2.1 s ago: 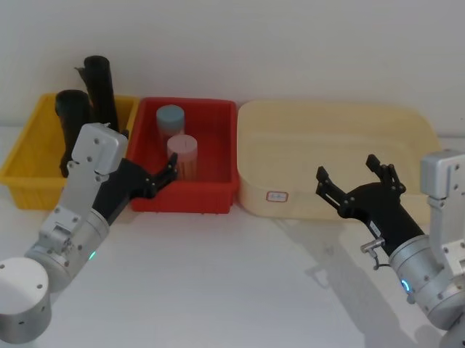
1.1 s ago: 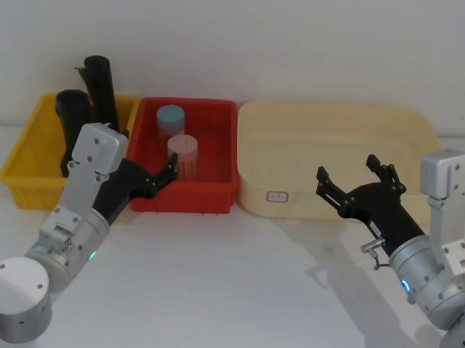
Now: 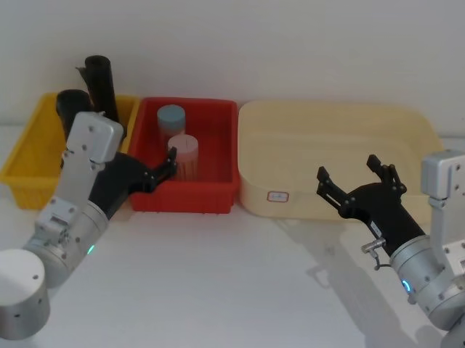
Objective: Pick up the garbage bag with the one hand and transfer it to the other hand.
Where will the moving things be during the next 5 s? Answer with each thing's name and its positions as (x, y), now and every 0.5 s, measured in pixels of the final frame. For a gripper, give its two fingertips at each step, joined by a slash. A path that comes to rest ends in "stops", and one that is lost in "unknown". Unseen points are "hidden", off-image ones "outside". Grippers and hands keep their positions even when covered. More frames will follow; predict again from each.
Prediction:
left gripper: (122, 128)/(173, 150) (59, 134)/(117, 151) (9, 144)/(66, 155) (17, 148)/(70, 167) (43, 148)/(92, 165) (65, 147)/(113, 162) (51, 148)/(99, 162) (25, 147)/(75, 163) (50, 144)/(96, 159) (73, 143)/(117, 157) (62, 145)/(106, 160)

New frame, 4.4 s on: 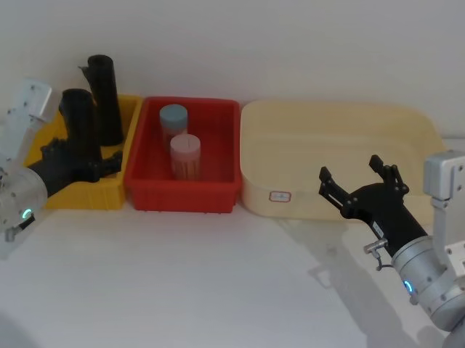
left gripper: (76, 143)/(119, 157) (64, 145)/(108, 160) (52, 147)/(97, 163) (41, 149)/(86, 166) (33, 144)/(76, 162) (31, 137)/(71, 155) (37, 131)/(77, 150) (46, 128)/(84, 148) (50, 127)/(85, 150) (53, 129)/(87, 153) (54, 129)/(90, 152)

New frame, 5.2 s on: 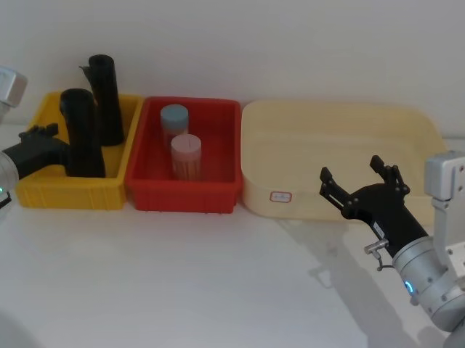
left gripper: (54, 128)/(91, 150) (60, 123)/(96, 142) (66, 121)/(100, 138) (72, 122)/(96, 134) (71, 122)/(92, 134) (70, 123)/(92, 134) (70, 123)/(92, 134) (71, 122)/(92, 134) (71, 122)/(92, 134) (71, 122)/(92, 133) (76, 121)/(97, 133)
right gripper: (325, 171)/(376, 159) (324, 170)/(375, 159) (324, 170)/(375, 159) (324, 170)/(375, 159) (317, 169)/(367, 156) (274, 163)/(322, 146) (220, 154)/(265, 131) (191, 149)/(235, 126) (181, 151)/(223, 130) (171, 153)/(212, 134) (167, 159)/(208, 141)

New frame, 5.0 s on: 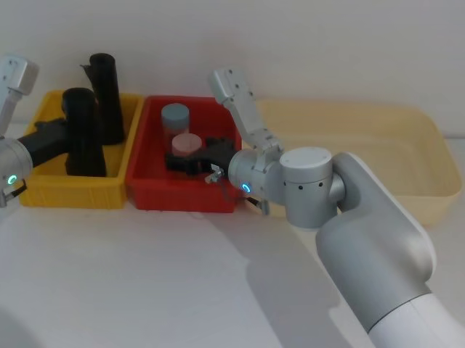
black garbage bag roll: (81, 133) (81, 133) (81, 133) (81, 133) (81, 133) (81, 133) (81, 133) (81, 133) (81, 133) (77, 123) (66, 97)
pink-lidded toothpick jar: (185, 157) (185, 157) (186, 157) (187, 155) (201, 140) (235, 111) (283, 93) (332, 91) (337, 119) (328, 149) (328, 144)
left gripper: (76, 121)/(97, 133) (76, 121)/(97, 133) (76, 121)/(97, 133) (75, 121)/(96, 133) (75, 121)/(96, 133) (74, 122)/(95, 133) (74, 122)/(95, 133) (74, 122)/(95, 133) (73, 122)/(94, 133) (69, 111)/(91, 122) (57, 83)/(83, 93)
right gripper: (167, 159)/(208, 141) (164, 158)/(203, 140) (171, 152)/(196, 141) (173, 151)/(197, 139) (187, 134)/(215, 123) (217, 103)/(250, 93) (265, 82)/(302, 74) (316, 78)/(354, 73) (325, 86)/(365, 84) (320, 92)/(364, 90) (316, 94)/(364, 92)

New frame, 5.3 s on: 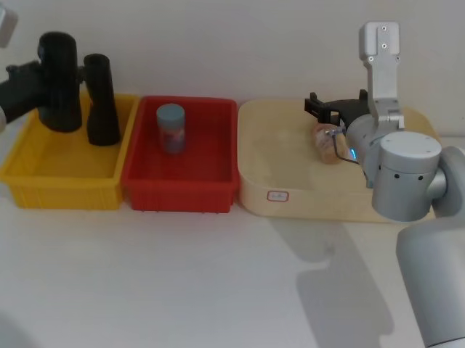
black garbage bag roll: (60, 82) (78, 64) (131, 57) (168, 45) (204, 32) (241, 20) (248, 24) (248, 26) (248, 33) (250, 38) (255, 42)
left gripper: (49, 67)/(78, 76) (67, 45)/(94, 58) (122, 38)/(148, 54) (160, 26)/(183, 36) (197, 13)/(218, 19) (235, 0)/(254, 1) (246, 0)/(262, 7) (248, 0)/(263, 9) (249, 5)/(264, 18) (252, 10)/(268, 24) (256, 14)/(273, 29)
right gripper: (313, 96)/(363, 93) (313, 96)/(363, 93) (312, 95)/(363, 91) (299, 91)/(349, 85) (286, 88)/(334, 78) (272, 84)/(320, 72) (278, 70)/(328, 54) (256, 91)/(304, 70) (246, 91)/(291, 70) (234, 86)/(280, 66) (225, 76)/(270, 59)

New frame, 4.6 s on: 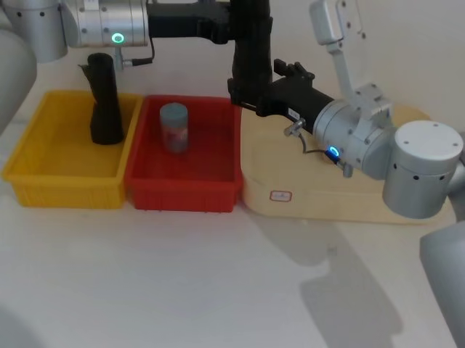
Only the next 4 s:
black garbage bag roll: (251, 39) (256, 43) (253, 43) (252, 42) (251, 42) (260, 40) (280, 35) (322, 30) (345, 94)
left gripper: (253, 11)/(269, 25) (256, 15)/(274, 30) (254, 15)/(272, 30) (253, 15)/(271, 30) (252, 14)/(271, 32) (252, 12)/(273, 33) (256, 12)/(276, 35) (257, 12)/(277, 36) (261, 12)/(280, 36)
right gripper: (232, 83)/(278, 65) (223, 75)/(268, 57) (222, 71)/(263, 56) (225, 67)/(260, 55) (227, 65)/(259, 55) (236, 63)/(268, 53) (257, 58)/(290, 49) (299, 51)/(334, 48) (345, 51)/(390, 51)

